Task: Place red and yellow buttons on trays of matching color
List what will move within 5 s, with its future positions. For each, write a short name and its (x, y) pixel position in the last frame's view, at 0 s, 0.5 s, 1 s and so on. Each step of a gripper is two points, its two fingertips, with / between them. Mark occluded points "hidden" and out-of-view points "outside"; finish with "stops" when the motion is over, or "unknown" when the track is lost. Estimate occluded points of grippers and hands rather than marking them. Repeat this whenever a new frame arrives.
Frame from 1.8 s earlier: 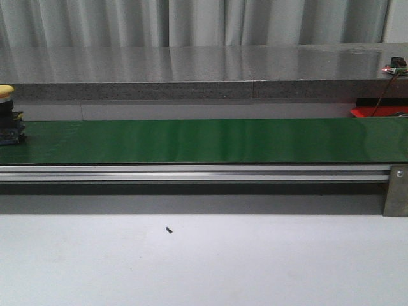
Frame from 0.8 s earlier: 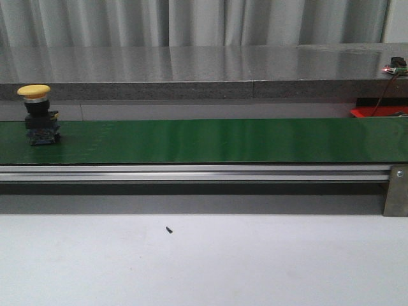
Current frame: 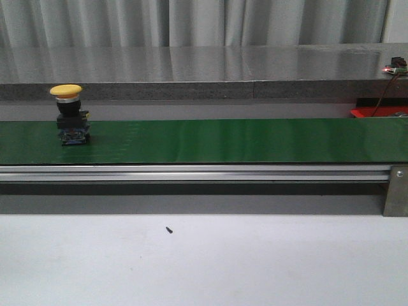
yellow push button: (71, 115) (91, 115) (110, 115) (132, 114) (151, 114) (169, 113) (191, 113) (212, 113) (236, 110) (261, 100) hidden
red push button: hidden hidden hidden (1, 126) (6, 122) (20, 120) (41, 120) (63, 120) (85, 120) (106, 119) (127, 119)
robot's right gripper: outside outside outside outside (404, 43)/(405, 43) (267, 52)/(306, 50) (232, 89)/(259, 80) (219, 102)/(245, 93) (224, 108)/(239, 103) (280, 82)/(300, 80) outside

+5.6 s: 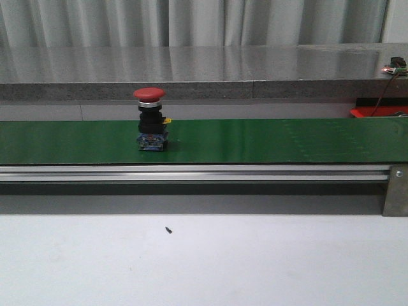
red push button: (152, 119) (175, 119) (198, 119) (222, 119) (245, 119) (267, 118) (287, 118) (296, 116) hidden hidden hidden
robot's right gripper: outside outside outside outside (391, 91)/outside (319, 108)/(347, 100) (287, 114)/(313, 108) (287, 112)/(305, 109) outside outside outside

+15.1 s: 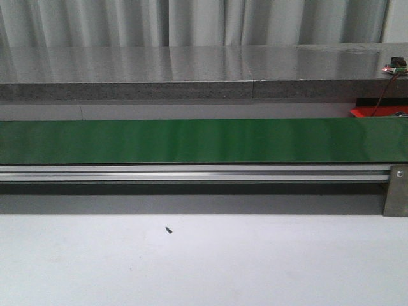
yellow push button: hidden (0, 128) (3, 122) (14, 119) (33, 119) (52, 118) (72, 118) (93, 118) (114, 118) (133, 118) (153, 118)

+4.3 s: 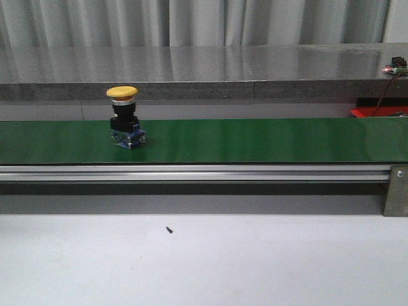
yellow push button: (126, 118) (145, 118) (165, 118) (184, 117) (204, 117) (221, 117) (238, 117) (256, 117) (296, 98) (339, 71) hidden
red push button: hidden hidden hidden hidden (6, 120) (22, 119) (38, 119) (55, 119) (74, 119) (92, 119) (111, 119)
robot's right gripper: outside outside outside outside outside (347, 27)/(383, 23) (273, 74)/(298, 69) (259, 109)/(280, 103) (262, 108)/(277, 103) (402, 29)/outside outside

